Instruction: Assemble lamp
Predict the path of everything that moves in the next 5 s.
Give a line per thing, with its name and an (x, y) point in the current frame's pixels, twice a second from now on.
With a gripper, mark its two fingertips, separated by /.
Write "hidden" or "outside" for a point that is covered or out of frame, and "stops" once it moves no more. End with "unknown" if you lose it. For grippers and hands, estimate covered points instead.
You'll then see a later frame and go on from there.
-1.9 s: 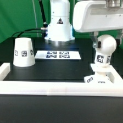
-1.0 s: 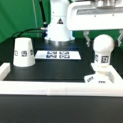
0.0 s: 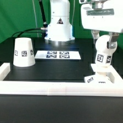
white lamp bulb: (105, 51) (105, 51) (104, 51) (102, 51) stops
gripper: (99, 45)/(110, 48) (100, 45)/(109, 48) (96, 46)/(116, 47) (94, 46)/(117, 47) (93, 48)/(117, 48) (92, 49)/(112, 47) (95, 49)/(110, 47) (94, 49)/(111, 48) (91, 48)/(112, 49) (94, 48)/(111, 51) (99, 47)/(112, 51)

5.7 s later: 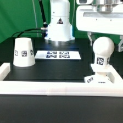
gripper: (96, 47)/(117, 50) (94, 48)/(118, 49) (92, 49)/(116, 49) (94, 50)/(113, 48) (95, 50)/(111, 48) (93, 48)/(114, 49) (93, 48)/(114, 50) (96, 47)/(112, 50) (102, 46)/(109, 50) (103, 46)/(111, 50) (99, 47)/(117, 50)

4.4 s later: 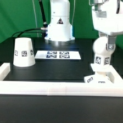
white lamp bulb: (103, 52) (102, 52) (102, 52) (102, 52) (102, 52) (100, 52) (99, 52) (101, 52) (103, 52) (105, 52) (106, 52)
white lamp base: (100, 76) (99, 76) (99, 76) (99, 76) (99, 76) (97, 76) (97, 76) (100, 76) (100, 76) stops
gripper: (104, 46)/(110, 50) (100, 47)/(117, 50) (97, 48)/(119, 50) (92, 49)/(117, 50) (90, 50)/(113, 49) (92, 50)/(110, 49) (91, 50)/(110, 49) (91, 49)/(112, 50) (91, 48)/(110, 50) (95, 47)/(107, 51) (99, 48)/(107, 52)

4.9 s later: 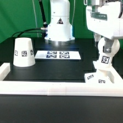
white lamp bulb: (107, 52) (102, 52) (101, 52) (102, 52) stops
white lamp base: (101, 75) (99, 76) (98, 76) (99, 76) stops
gripper: (99, 48)/(107, 52) (92, 42)/(107, 45) (79, 33)/(94, 34) (79, 35)/(95, 37) (61, 34)/(75, 36) (61, 34)/(75, 35) (58, 34)/(74, 37) (42, 36)/(56, 37) (36, 37)/(51, 38) (29, 37)/(43, 38) (28, 38)/(42, 39)

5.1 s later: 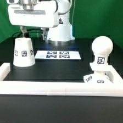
white conical lamp shade: (24, 52) (24, 52) (24, 53) (24, 52) (23, 52) (36, 43) (42, 38) (53, 29) (69, 21) (85, 17) (95, 16)
gripper: (27, 38)/(42, 39) (24, 39)/(39, 41) (23, 42)/(37, 44) (28, 43)/(32, 44) (29, 43)/(30, 44) (45, 32)/(46, 32) (48, 29)/(49, 29) (56, 19)/(57, 19) (91, 6)/(93, 6) (99, 2)/(101, 2) (104, 2)/(105, 2)

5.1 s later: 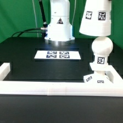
white lamp base: (99, 76) (99, 76) (98, 75) (98, 75) (96, 76) (96, 76) (93, 76) (92, 75) stops
white conical lamp shade: (97, 16) (104, 27) (102, 37) (101, 41) (100, 48) (99, 52) (96, 53) (94, 53) (93, 54) stops
gripper: (107, 1)/(109, 1) (116, 13)/(118, 13) (114, 25)/(115, 25) (113, 27)/(115, 27) (112, 36)/(114, 36) (114, 39)/(115, 39) (108, 38)/(122, 39) (102, 35)/outside (96, 17)/(120, 14) (96, 18)/(120, 16) (96, 18)/(120, 16)

